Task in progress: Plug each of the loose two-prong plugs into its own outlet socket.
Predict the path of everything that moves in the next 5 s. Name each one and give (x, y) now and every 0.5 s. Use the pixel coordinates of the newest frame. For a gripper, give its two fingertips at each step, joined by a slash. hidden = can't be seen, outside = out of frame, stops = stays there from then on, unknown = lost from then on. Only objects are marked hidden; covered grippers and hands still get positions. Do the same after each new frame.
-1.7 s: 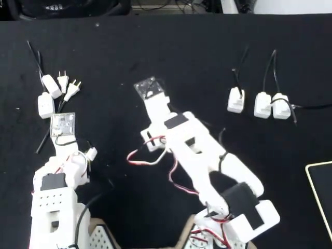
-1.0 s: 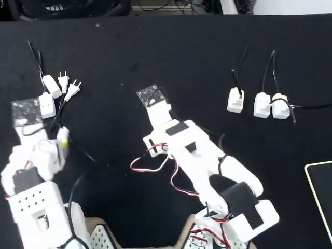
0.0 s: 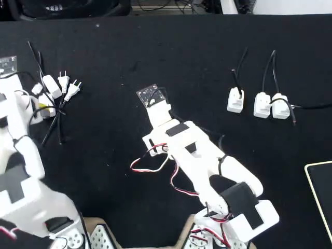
white outlet socket with black cord: (46, 105) (46, 105) (43, 105) (34, 106) (25, 106) (43, 123) (79, 151) (93, 162) (75, 158) (77, 159) (86, 161)
left gripper: (29, 116)/(49, 112) (34, 111)/(53, 107) (35, 108)/(52, 103) (26, 109)/(42, 104) (18, 110)/(33, 104) (37, 125)/(52, 121) (74, 149)/(90, 149) (86, 159)/(102, 161) (68, 156)/(83, 157) (70, 157)/(86, 159) (79, 160)/(95, 163)
right gripper: (163, 137)/(171, 133) (163, 137)/(171, 133) (163, 137)/(171, 133) (163, 137)/(171, 133) (163, 137)/(171, 133) (167, 136)/(176, 132) (174, 133)/(183, 131) (175, 133)/(184, 130) (175, 133)/(184, 130) (178, 132)/(187, 130) (181, 131)/(190, 129)

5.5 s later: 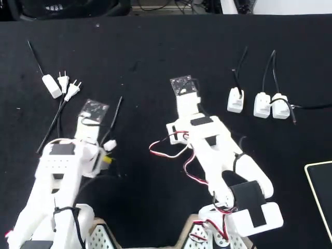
white outlet socket with black cord: (94, 163) (94, 165) (107, 164) (129, 163) (142, 162) (142, 162) (140, 161) (139, 162) (141, 157) (143, 151) (145, 146)
left gripper: (87, 162)/(104, 168) (65, 162)/(82, 165) (75, 163)/(91, 166) (107, 164)/(121, 170) (115, 158)/(130, 163) (99, 132)/(119, 129) (73, 144)/(95, 134) (56, 150)/(80, 145) (88, 147)/(105, 150) (120, 144)/(129, 154) (126, 138)/(132, 150)
right gripper: (184, 130)/(193, 128) (184, 130)/(193, 128) (188, 129)/(197, 128) (195, 128)/(204, 127) (200, 128)/(209, 127) (200, 128)/(209, 127) (200, 129)/(209, 128) (200, 128)/(209, 127) (201, 128)/(210, 127) stops

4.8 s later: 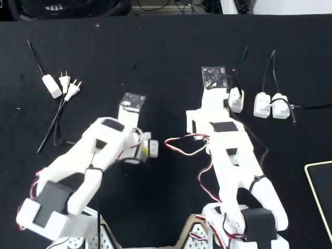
white outlet socket with black cord: (144, 148) (147, 142) (151, 137) (153, 132) stops
white two-prong plug with black cord: (72, 90) (72, 90) (72, 90) (72, 90) (72, 90) (67, 91) (70, 91) (106, 103) (118, 107) hidden hidden
left gripper: (140, 142)/(143, 157) (107, 132)/(115, 140) (74, 122)/(88, 123) (50, 112)/(67, 108) (59, 103)/(74, 100) (61, 99)/(70, 99) (63, 96)/(72, 97) (99, 105)/(107, 108) (119, 124)/(127, 128) (130, 144)/(142, 149) (112, 145)/(126, 148)
right gripper: (203, 128)/(213, 128) (203, 129)/(213, 129) (203, 130)/(213, 129) (203, 131)/(213, 130) (203, 131)/(213, 130) (203, 131)/(213, 130) (203, 131)/(213, 130) (203, 131)/(213, 130) (208, 131)/(217, 131) (209, 132)/(218, 132) (197, 134)/(208, 133)

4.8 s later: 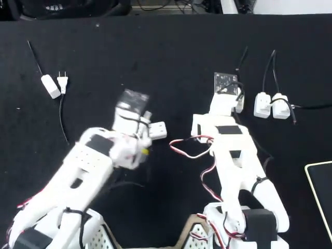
white two-prong plug with black cord: hidden (135, 123) hidden hidden hidden hidden (133, 123) (174, 79) (179, 118) (184, 158) (185, 168)
left gripper: (129, 146)/(144, 153) (85, 144)/(100, 141) (80, 146)/(91, 137) (76, 146)/(87, 135) stops
right gripper: (209, 132)/(218, 132) (178, 137)/(192, 134) (150, 134)/(165, 132) (137, 132)/(152, 130) (134, 129)/(149, 128) (131, 126)/(142, 125) (130, 125)/(139, 123) (176, 86)/(181, 78) (181, 124)/(186, 117) (186, 163)/(190, 156) (187, 173)/(192, 166)

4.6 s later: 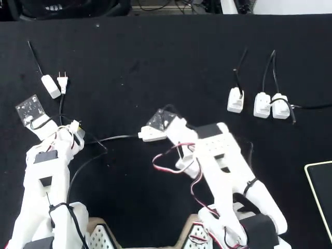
right gripper: (187, 171)/(191, 164) (187, 173)/(192, 166) (187, 175)/(192, 169) (187, 177)/(191, 170) (186, 179)/(190, 172) (185, 186)/(190, 179) (185, 188)/(189, 181) (192, 180)/(197, 173) (187, 185)/(191, 178) (184, 183)/(189, 176) (183, 178)/(188, 172)

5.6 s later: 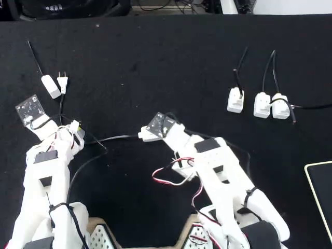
white two-prong plug with black cord: (181, 168) (180, 168) (180, 169) (179, 168) (179, 168) (181, 172) (180, 172) (177, 172) (175, 175) stops
left gripper: (74, 146)/(85, 135) (74, 146)/(85, 135) (74, 146)/(85, 135) (74, 146)/(85, 135) (74, 146)/(85, 135) (75, 145)/(86, 135) (76, 145)/(87, 135) (76, 145)/(87, 135) (76, 145)/(87, 135) (74, 145)/(85, 135) (66, 146)/(76, 135)
right gripper: (182, 173)/(187, 167) (182, 173)/(186, 167) (181, 174)/(186, 167) (181, 174)/(186, 167) (181, 173)/(185, 167) (183, 178)/(187, 171) (181, 177)/(186, 171) (179, 177)/(184, 170) (176, 181)/(181, 174) stops

